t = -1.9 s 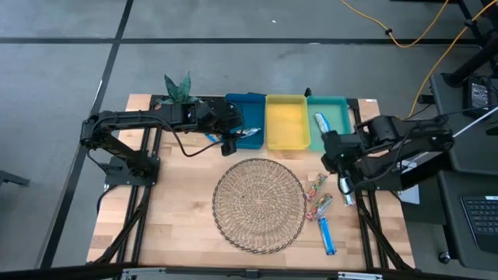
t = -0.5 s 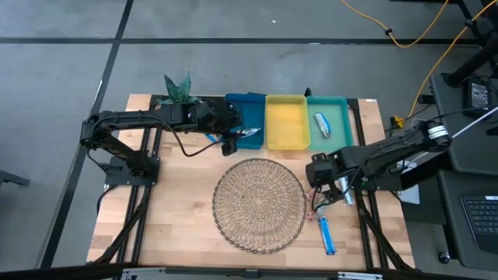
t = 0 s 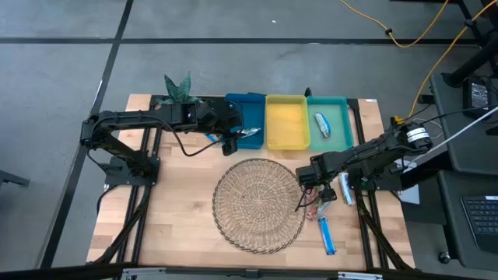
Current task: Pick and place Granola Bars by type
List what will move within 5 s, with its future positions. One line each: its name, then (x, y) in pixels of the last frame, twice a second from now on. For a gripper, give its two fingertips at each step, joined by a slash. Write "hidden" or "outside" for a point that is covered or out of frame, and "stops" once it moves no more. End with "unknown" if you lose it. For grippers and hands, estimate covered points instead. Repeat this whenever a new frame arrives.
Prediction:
colorful wrapped granola bar: (316, 187) (316, 187) (312, 185) (309, 183) hidden hidden (302, 137) (324, 109) (334, 93) (327, 95) (321, 118)
robot's right gripper: (323, 192)/(318, 175) (324, 189)/(321, 178) (321, 186)/(321, 183) (317, 185)/(316, 182) (309, 178)/(309, 175) (306, 161)/(307, 159) (307, 145)/(308, 143) (329, 115)/(331, 113) (343, 98)/(345, 97) (332, 98)/(334, 97) (324, 128)/(326, 127)

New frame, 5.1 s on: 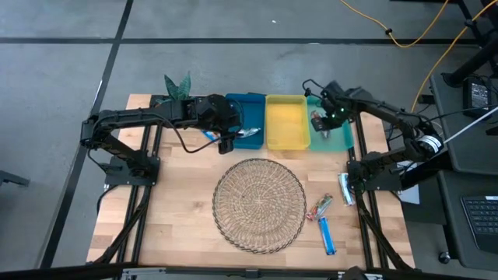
robot's right gripper: (323, 130)/(325, 129) (323, 134)/(325, 134) (323, 134)/(325, 134) (321, 135)/(327, 134) (317, 133)/(323, 131) (317, 139)/(323, 135) (324, 170)/(326, 164) (331, 194)/(328, 185) (327, 211)/(321, 203) (330, 213)/(323, 199) (327, 212)/(321, 196)

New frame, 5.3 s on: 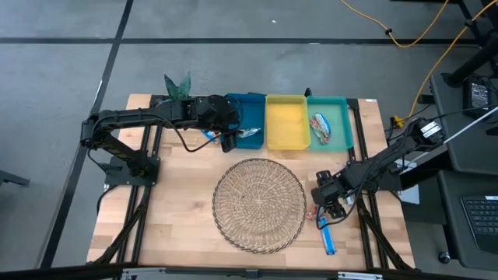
colorful wrapped granola bar: (319, 207) (319, 207) (318, 205) (312, 201) (299, 187) (290, 158) (303, 128) (317, 110) (325, 116) (329, 123) (331, 123)
robot's right gripper: (325, 208)/(320, 192) (324, 205)/(321, 195) (323, 202)/(322, 198) (320, 202)/(320, 198) (305, 191)/(305, 187) (293, 160)/(294, 157) (311, 134)/(313, 132) (325, 111)/(329, 111) (328, 122)/(331, 123) (331, 124)/(334, 125) (333, 121)/(336, 123)

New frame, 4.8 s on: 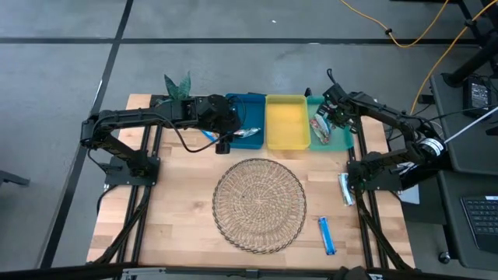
robot's left gripper: (243, 126)/(242, 135) (243, 126)/(242, 135) (243, 126)/(242, 135) (243, 126)/(242, 136) (244, 129)/(243, 139) (243, 130)/(242, 139) (242, 130)/(241, 140) (242, 130)/(241, 140) (244, 131)/(242, 140) (246, 136)/(244, 145) (246, 136)/(244, 145)
robot's right gripper: (332, 122)/(335, 123) (332, 121)/(336, 123) (326, 120)/(333, 122) (315, 139)/(321, 137) (312, 151)/(318, 148) (331, 172)/(337, 169) (337, 185)/(344, 183) (335, 195)/(349, 192) (337, 198)/(349, 199) (344, 196)/(355, 196) (342, 197)/(350, 197)

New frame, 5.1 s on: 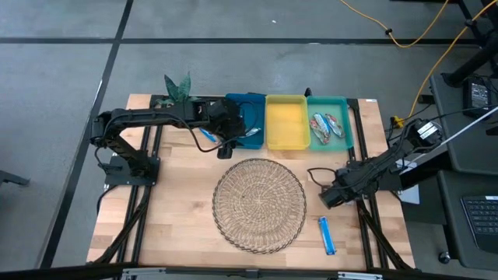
silver and blue granola bar: hidden hidden (312, 177) (293, 163) (286, 135) (278, 122) (269, 110) (259, 100) (244, 107) (240, 119) (241, 124)
robot's left gripper: (246, 136)/(244, 145) (246, 136)/(244, 145) (246, 137)/(245, 146) (250, 139)/(249, 147) (243, 135)/(244, 143) (231, 121)/(233, 130) (207, 108)/(210, 117) (203, 112)/(205, 121) stops
robot's right gripper: (342, 197)/(347, 197) (328, 196)/(331, 196) (310, 187)/(312, 186) (298, 173)/(299, 172) (292, 145)/(293, 144) (294, 127)/(294, 126) (286, 115)/(287, 114) (263, 109)/(263, 108) (250, 119)/(250, 118) (248, 127)/(248, 126) (249, 134)/(249, 134)

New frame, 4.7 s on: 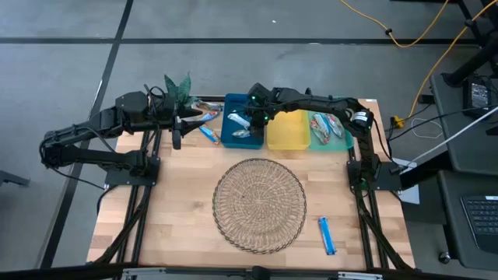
robot's left gripper: (203, 113)/(205, 122) (203, 113)/(205, 122) (203, 113)/(205, 121) (203, 113)/(205, 121) (203, 113)/(205, 121) (206, 114)/(208, 122) (208, 114)/(209, 123) (208, 114)/(209, 123) (207, 117)/(208, 125) (201, 124)/(203, 133) (201, 138)/(203, 146)
robot's right gripper: (249, 130)/(249, 129) (249, 136)/(250, 135) (251, 131)/(251, 130) (249, 126)/(249, 125) (249, 132)/(250, 131) (249, 129)/(250, 128) (244, 123)/(245, 121) (242, 127)/(246, 120) (243, 125)/(247, 117) (246, 125)/(250, 115) (262, 132)/(266, 123)

